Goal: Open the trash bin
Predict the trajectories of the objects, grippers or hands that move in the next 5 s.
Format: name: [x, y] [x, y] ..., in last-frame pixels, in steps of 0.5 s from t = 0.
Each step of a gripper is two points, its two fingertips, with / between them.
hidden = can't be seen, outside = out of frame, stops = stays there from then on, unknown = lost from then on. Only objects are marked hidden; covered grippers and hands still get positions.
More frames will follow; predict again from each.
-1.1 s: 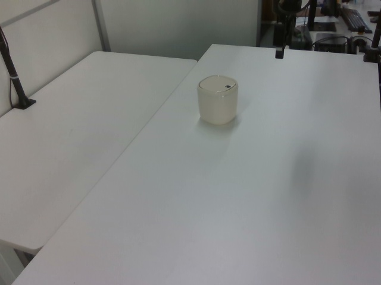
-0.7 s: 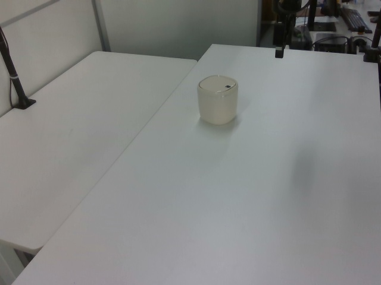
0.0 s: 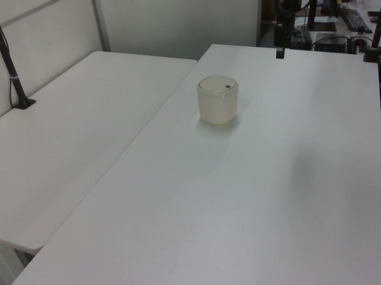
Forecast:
gripper: [286, 47]/[280, 58] [281, 55]/[281, 55] [266, 54]/[266, 54] [240, 63]/[240, 63] [223, 78]/[223, 78] [223, 84]/[223, 84] [223, 84]/[223, 84] [233, 70]/[232, 70] [257, 55]/[257, 55] [285, 47]/[283, 50] [289, 41]/[282, 52]

